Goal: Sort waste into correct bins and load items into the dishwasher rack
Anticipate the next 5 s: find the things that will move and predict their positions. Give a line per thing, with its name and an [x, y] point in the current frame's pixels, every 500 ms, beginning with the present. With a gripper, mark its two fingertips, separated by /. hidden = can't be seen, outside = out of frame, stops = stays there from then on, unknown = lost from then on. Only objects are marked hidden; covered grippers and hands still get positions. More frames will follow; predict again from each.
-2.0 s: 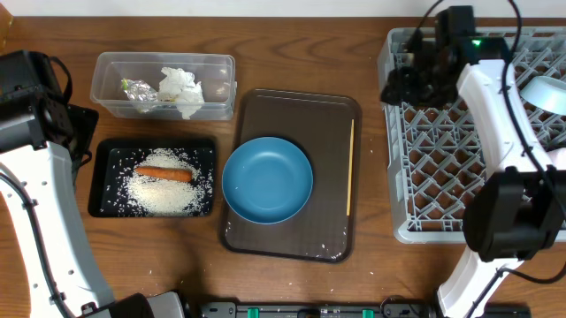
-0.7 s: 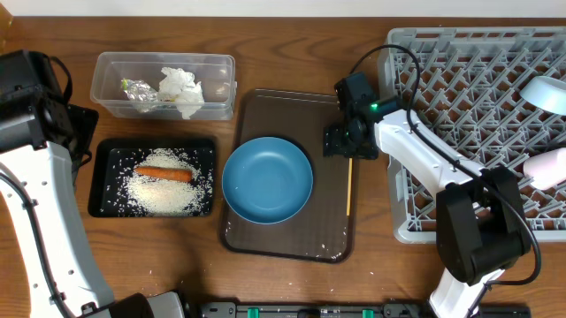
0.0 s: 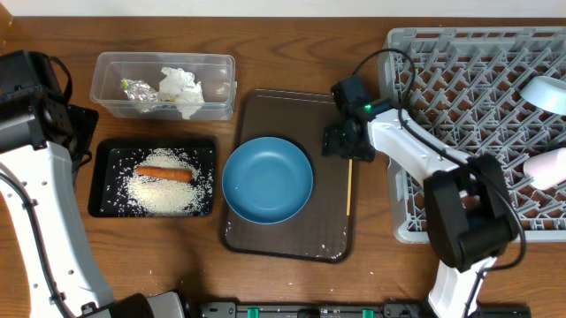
wooden chopstick: [350, 168] [344, 168] [328, 168] [329, 168] [331, 169] [331, 169] [331, 169] [336, 141] [364, 123] [398, 107] [402, 122]
robot's right gripper: [327, 149]/[353, 154] [333, 152]/[344, 154] [337, 133]/[337, 133] [334, 115]/[351, 117] [322, 158]/[338, 160] [324, 161]/[338, 163] [330, 161]/[334, 162] [334, 146]/[334, 146] [407, 74]/[407, 74] [417, 82]/[425, 83] [401, 98]/[416, 100]

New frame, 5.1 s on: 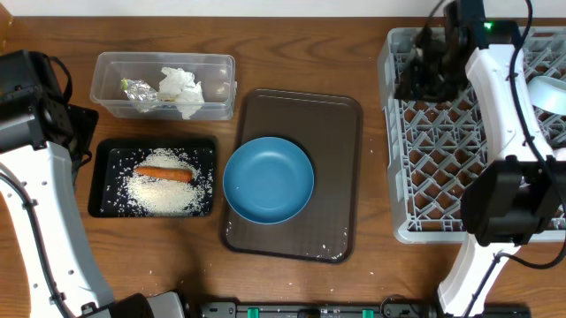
dark blue plate: [268, 180] [268, 180] [268, 180] [277, 172] [325, 134] [373, 95] [407, 78] [429, 73] [441, 84] [455, 103] [469, 123]
grey dishwasher rack: [478, 134] [478, 134] [478, 134] [478, 134] [478, 134] [478, 134] [478, 134] [478, 134] [481, 136] [487, 139] [493, 143]
robot's right gripper: [391, 94]/[409, 96] [281, 140]/[302, 129] [236, 216]/[252, 193] [243, 219]/[251, 209] [245, 206]/[245, 206] [327, 101]/[327, 101] [434, 58]/[434, 58] [436, 71]/[436, 71] [448, 75]/[448, 75] [474, 78]/[474, 79] [506, 75]/[522, 99]

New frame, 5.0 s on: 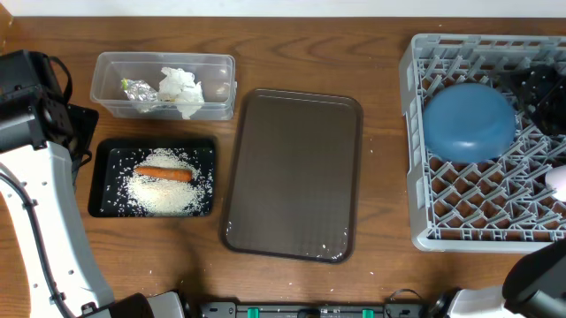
dark blue plate: [469, 123] [468, 122] [468, 122] [468, 122] [468, 123] [466, 124] [455, 123] [448, 122] stops
grey dishwasher rack: [493, 143] [493, 143] [493, 143] [493, 143] [493, 143] [492, 143] [484, 141] stops
robot's right gripper: [506, 75]/[522, 99] [505, 75]/[534, 102] [416, 93]/[455, 106] [407, 77]/[441, 87] [402, 86]/[420, 91] [404, 83]/[414, 86] [386, 83]/[396, 85] [383, 67]/[398, 70] [384, 78]/[399, 80] [390, 82]/[395, 82] [391, 82]/[395, 82]

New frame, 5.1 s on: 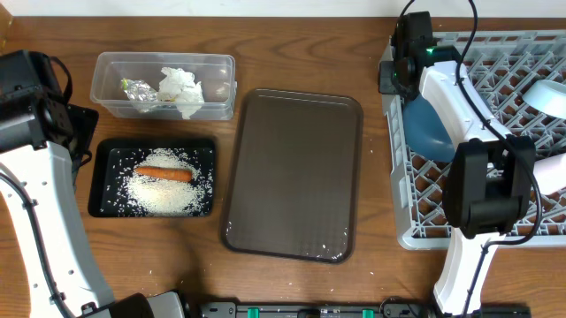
robot's right gripper: [391, 82]/[395, 82] [392, 82]/[396, 82] [392, 82]/[397, 82] [394, 83]/[399, 83] [405, 64]/[432, 63] [331, 92]/[362, 91] [336, 149]/[361, 152] [342, 168]/[359, 170] [348, 162]/[354, 162] [356, 159]/[360, 159] [354, 157]/[368, 157]

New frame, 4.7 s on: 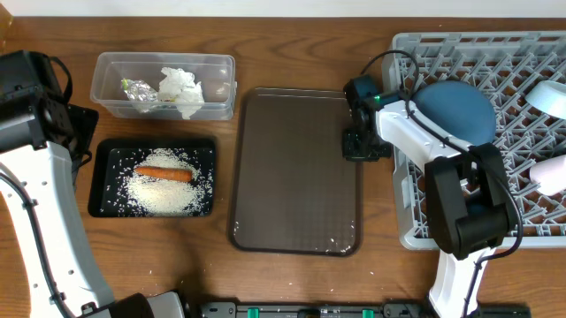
robot's right gripper: [357, 156]/[361, 156] [350, 149]/[373, 149] [311, 87]/[311, 87] [254, 94]/[254, 94] [246, 84]/[246, 84] [236, 90]/[236, 90] [227, 91]/[227, 91] [251, 99]/[260, 100] [346, 94]/[399, 97] [374, 145]/[428, 145] [365, 188]/[417, 179]

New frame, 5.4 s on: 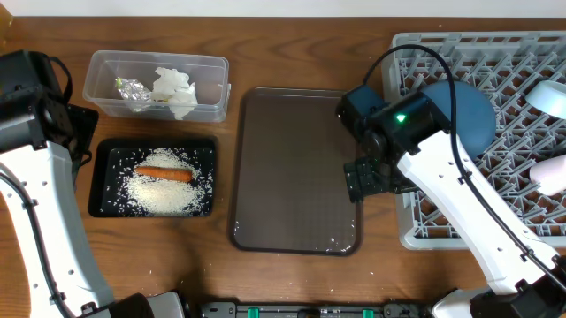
robot's left gripper: [59, 182]/[77, 132] [59, 182]/[77, 132] [59, 182]/[77, 132] [59, 182]/[77, 132] [59, 182]/[77, 132] [59, 182]/[77, 132] [59, 182]/[77, 132] [59, 182]/[77, 132] [59, 182]/[77, 132] [59, 182]/[77, 132] [74, 142]/[107, 101]
robot's right gripper: [363, 193]/[414, 184] [354, 174]/[404, 163] [363, 138]/[410, 125] [388, 155]/[435, 142] [399, 183]/[445, 173] [413, 182]/[461, 178] [421, 180]/[471, 179] stops

